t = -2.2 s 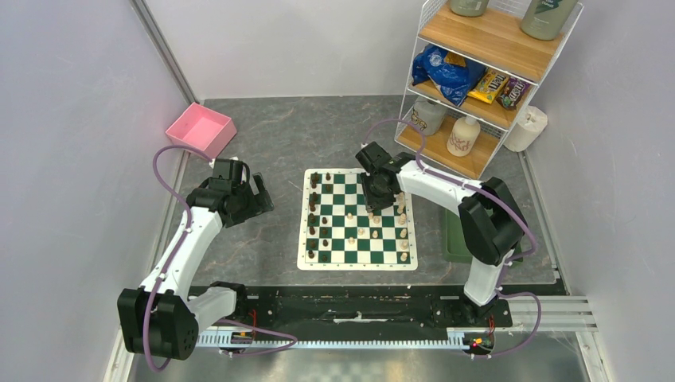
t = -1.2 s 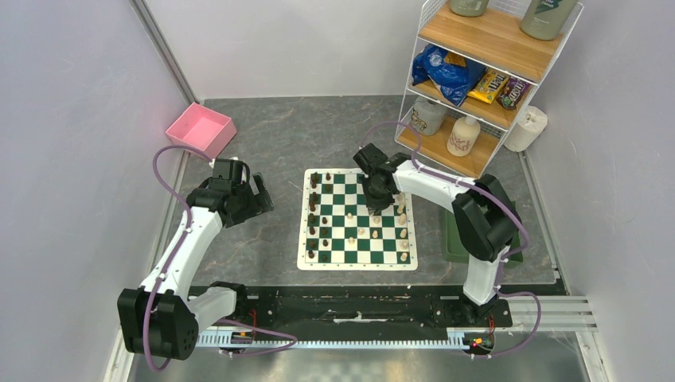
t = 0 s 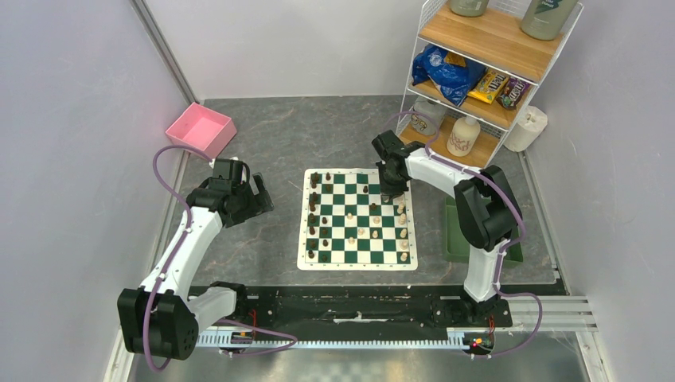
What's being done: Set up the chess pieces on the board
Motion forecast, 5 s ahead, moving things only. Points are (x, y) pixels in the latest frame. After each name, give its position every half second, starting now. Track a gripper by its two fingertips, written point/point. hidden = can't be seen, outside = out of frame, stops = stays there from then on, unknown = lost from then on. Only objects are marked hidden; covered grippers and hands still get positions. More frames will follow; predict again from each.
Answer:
white pawn: (377, 219) (377, 219) (377, 219) (377, 219) (377, 219) (377, 219) (381, 215) (386, 211) stops
robot's right gripper: (387, 197)/(389, 197) (388, 198)/(390, 198) (384, 194)/(391, 193) (375, 200)/(383, 199) (374, 216)/(382, 215) (376, 218)/(379, 218) (382, 210)/(384, 210) (387, 208)/(388, 208) (387, 209)/(389, 209) (387, 209)/(390, 209) (382, 205)/(391, 205)

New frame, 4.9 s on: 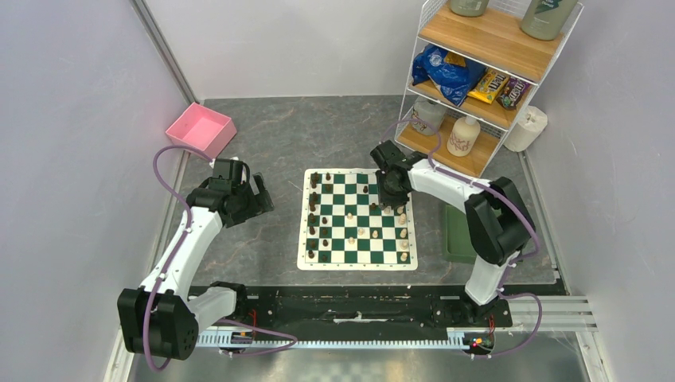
white pawn: (374, 233) (374, 233) (375, 232) (380, 228) (384, 224) stops
robot's right gripper: (383, 207)/(391, 207) (375, 222)/(386, 221) (371, 231)/(381, 230) (375, 233)/(377, 233) (385, 224)/(386, 224) (388, 221)/(390, 221) (389, 222)/(391, 222) (388, 221)/(391, 221) (384, 219)/(392, 218) (369, 214)/(379, 212) (358, 229)/(368, 227)

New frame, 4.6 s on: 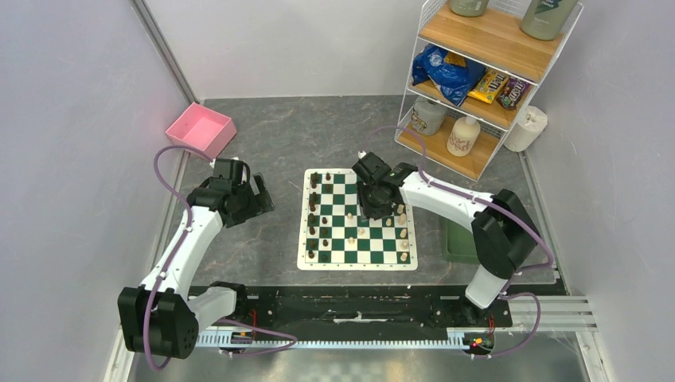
white pawn: (362, 231) (362, 231) (365, 227) (369, 224) (380, 228) (387, 230) stops
robot's right gripper: (364, 219)/(374, 217) (357, 230)/(367, 229) (360, 231)/(362, 230) (370, 224)/(372, 223) (387, 229)/(389, 229) (389, 231)/(390, 231) (388, 231)/(390, 231) (388, 232)/(390, 231) (387, 232)/(392, 232) (375, 221)/(387, 219) (346, 240)/(357, 236)

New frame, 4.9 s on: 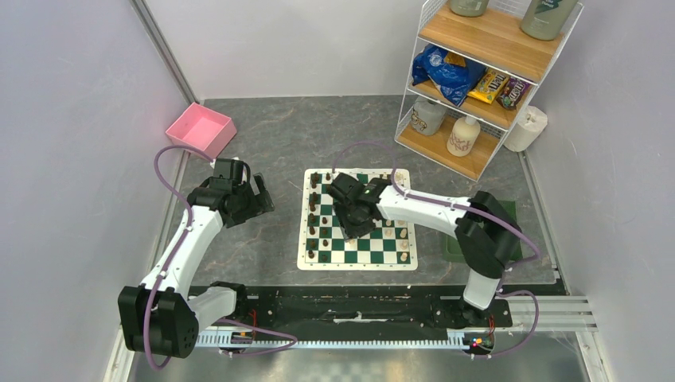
white pawn: (351, 241) (351, 241) (358, 241) (369, 241) (380, 243) (383, 244) (387, 245) stops
robot's right gripper: (347, 238)/(358, 234) (347, 242)/(353, 239) (350, 239)/(352, 239) (361, 235)/(362, 235) (386, 242)/(387, 242) (388, 244)/(389, 244) (386, 243)/(389, 243) (387, 243)/(390, 243) (389, 244)/(391, 244) (388, 244)/(392, 244) (382, 239)/(393, 238)

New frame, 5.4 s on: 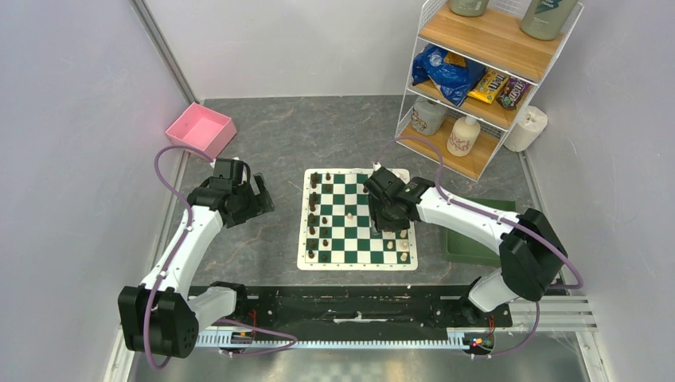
dark pawn: hidden hidden (373, 207) (373, 207) (373, 207) (373, 207) (373, 206) (367, 197) (340, 194) (330, 197) (328, 198)
robot's right gripper: (376, 231)/(391, 229) (360, 219)/(382, 216) (361, 204)/(377, 203) (369, 206)/(378, 205) (370, 203)/(377, 202) (372, 202)/(377, 202) (373, 202)/(375, 202) (366, 197)/(368, 197) (337, 191)/(339, 191) (330, 194)/(331, 194) (328, 197)/(330, 196)

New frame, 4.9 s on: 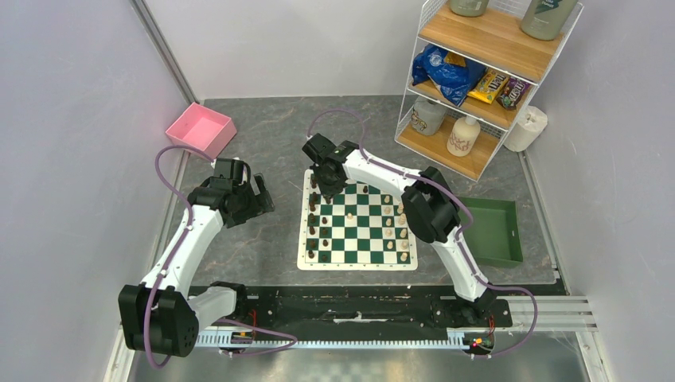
dark pawn: (365, 189) (365, 189) (365, 189) (365, 189) (365, 189) (365, 189) (365, 189) (365, 189) (365, 189) (359, 188) (342, 198)
robot's right gripper: (328, 196)/(329, 196) (327, 194)/(328, 194) (326, 196)/(329, 195) (323, 198)/(332, 195) (323, 190)/(341, 184) (350, 190)/(370, 186) (362, 183)/(373, 183) (363, 186)/(370, 186) (366, 188)/(368, 187) (364, 186)/(366, 186) (338, 200)/(340, 199)

